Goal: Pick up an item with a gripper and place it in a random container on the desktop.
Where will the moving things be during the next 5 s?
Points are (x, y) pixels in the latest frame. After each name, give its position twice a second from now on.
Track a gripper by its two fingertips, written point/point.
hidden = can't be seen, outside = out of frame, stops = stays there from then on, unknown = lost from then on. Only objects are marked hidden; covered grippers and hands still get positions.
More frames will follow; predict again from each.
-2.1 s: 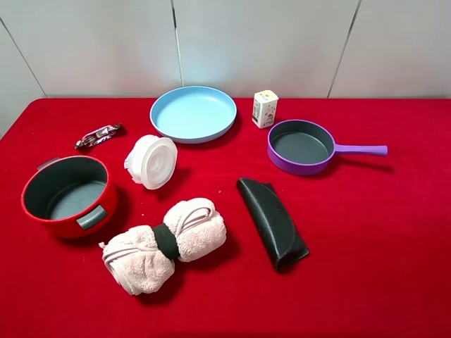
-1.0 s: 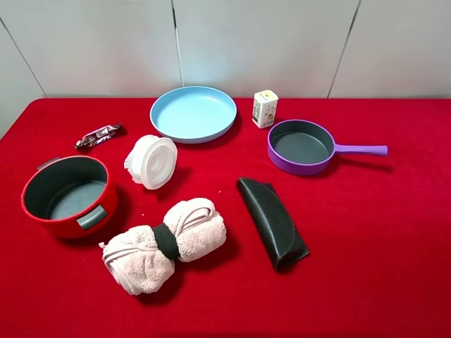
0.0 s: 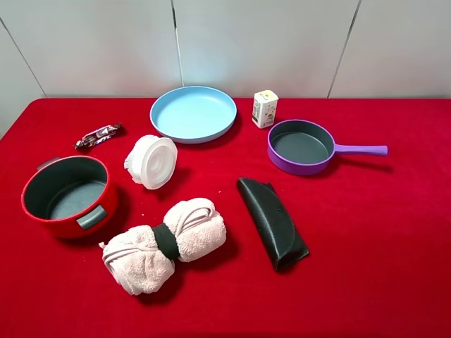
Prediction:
black robot gripper: outside outside outside outside outside (7, 154)/(8, 144) (43, 151)/(32, 140) (88, 147)/(61, 135) (127, 146)/(91, 133) (157, 149)/(123, 135) (173, 158)/(138, 143)

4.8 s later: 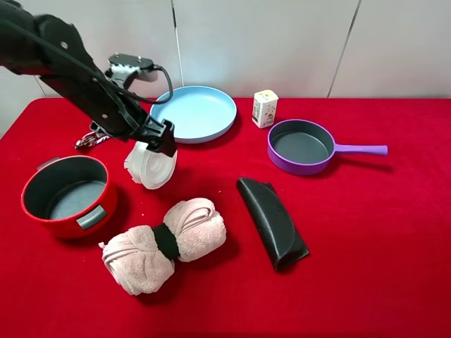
white lidded plastic container: (151, 162) (151, 162) (151, 162) (153, 163) (154, 163) (158, 149) (165, 131) (198, 108) (250, 103) (286, 109) (301, 115)
black robot gripper: (173, 155)/(138, 140) (174, 163)/(139, 146) (172, 167)/(141, 150) (162, 163)/(144, 151) (160, 162)/(145, 151) (165, 146)/(149, 136) (172, 127)/(156, 117) (206, 105)/(190, 96) (255, 101)/(243, 91) (288, 110)/(280, 99) (304, 126)/(297, 110)

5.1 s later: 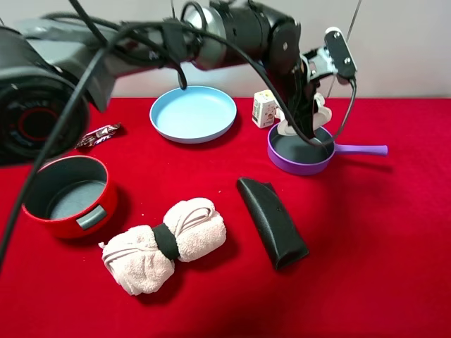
white lidded plastic container: (303, 116) (311, 120) (307, 126) (302, 131) (297, 137) (297, 142) stops
black robot gripper: (306, 129)/(300, 111) (309, 140)/(309, 118) (305, 144)/(305, 122) (301, 147)/(302, 127) (297, 151)/(298, 131) (299, 153)/(298, 126) (303, 146)/(298, 119) (304, 132)/(296, 107) (297, 101)/(286, 81) (273, 81)/(262, 62) (210, 71)/(202, 57)

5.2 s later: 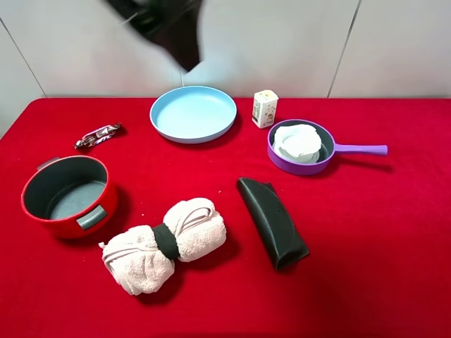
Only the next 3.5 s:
black robot gripper: (190, 68)/(183, 55) (84, 166)/(86, 154) (37, 261)/(40, 249) outside outside outside outside outside

